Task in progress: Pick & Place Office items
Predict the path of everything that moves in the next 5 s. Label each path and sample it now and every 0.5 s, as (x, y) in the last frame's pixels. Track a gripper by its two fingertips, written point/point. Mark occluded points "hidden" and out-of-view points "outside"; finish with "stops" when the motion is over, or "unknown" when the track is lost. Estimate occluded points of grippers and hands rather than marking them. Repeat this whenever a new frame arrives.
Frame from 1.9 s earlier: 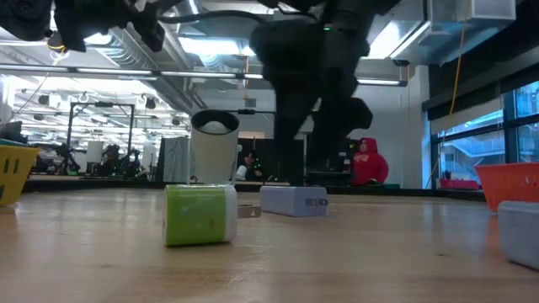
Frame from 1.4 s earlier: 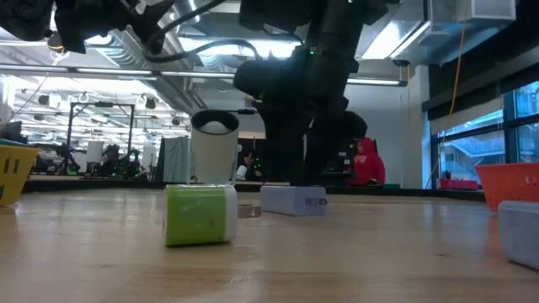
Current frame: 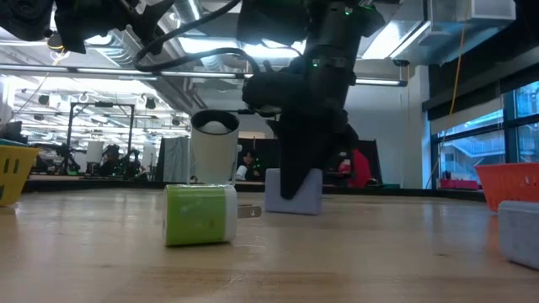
lavender-white square charger: (293, 191) (304, 151) (369, 51) (430, 43) (502, 100) (531, 132) (530, 151) (514, 161) (509, 163) stops
robot's left gripper: outside outside outside outside (173, 2)/outside stops
robot's right gripper: (287, 195)/(297, 196) (299, 157)/(306, 158) (358, 57)/(364, 63) (416, 40)/(420, 50) (502, 96)/(507, 103) outside outside (535, 151)/outside (514, 108)/(531, 124) (470, 67)/(486, 99) (459, 39)/(474, 53)

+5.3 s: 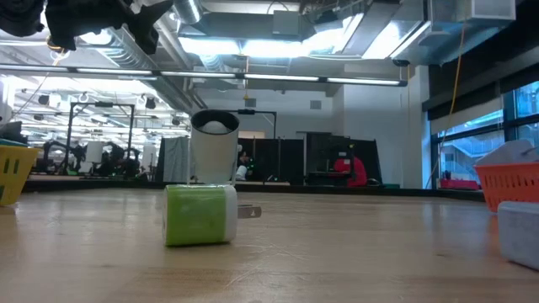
white rounded power adapter: (528, 236) (528, 236) (528, 236) (527, 236) (522, 236) (518, 236) (467, 117) (464, 39) (522, 79) (535, 104) (535, 137)
robot's left gripper: (172, 2)/outside (168, 1)/outside (168, 1)/outside outside outside outside outside outside outside (182, 10)/outside (189, 20)/outside
robot's right gripper: outside outside (535, 91)/outside outside outside (526, 260)/outside (432, 162)/(494, 178) (412, 17)/(442, 37) (514, 83)/(537, 95) (537, 110)/outside outside

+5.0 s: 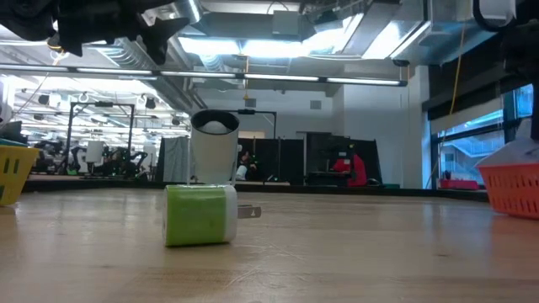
white rounded power adapter: (535, 137) (535, 141) (526, 157) stops
green and white plug charger: (202, 215) (202, 215) (202, 215) (202, 215) (202, 215) (202, 215) (202, 215) (202, 215) (202, 215) (202, 215) (214, 196)
robot's right gripper: outside outside outside (526, 103)/outside outside/(417, 10) (367, 15)/(363, 40) outside/(287, 37) (225, 44)/(229, 86) (191, 144)/(201, 171) (185, 173)/(195, 192) (185, 220)/(193, 229)

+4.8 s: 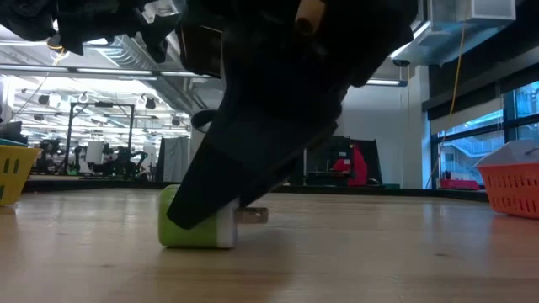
green and white plug charger: (201, 216) (232, 165) (263, 114) (352, 88) (456, 68) hidden hidden hidden hidden hidden hidden
robot's left gripper: (188, 15)/outside (188, 15)/outside (187, 11)/outside outside outside (181, 1)/outside (181, 1)/outside (181, 1)/outside (181, 1)/outside (181, 6)/outside (184, 44)/(184, 31)
robot's right gripper: (183, 218)/(194, 229) (189, 223)/(194, 230) (243, 142)/(240, 154) (329, 39)/(325, 55) (450, 36)/(443, 56) outside/(531, 100) outside outside outside (532, 64)/(510, 89) (354, 3)/(349, 18)

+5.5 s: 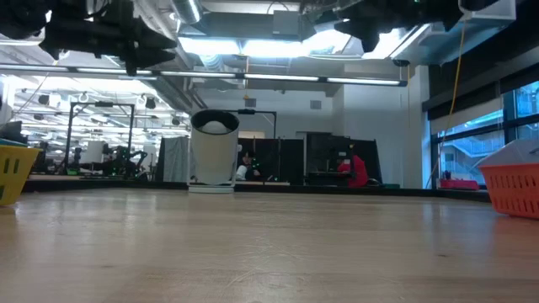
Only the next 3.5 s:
robot's left gripper: (175, 55)/(177, 44) (145, 24)/(145, 12) (139, 37)/(138, 21) (148, 53)/(149, 39) (154, 55)/(156, 46) (154, 71)/(156, 65) (155, 71)/(156, 65) (156, 74)/(152, 67)
robot's right gripper: (337, 15)/(333, 27) (389, 21)/(384, 32) (408, 50)/(407, 60) (401, 88)/(405, 96) (394, 108)/(398, 113) (395, 114)/(398, 119) (395, 113)/(397, 116) (398, 121)/(402, 124)

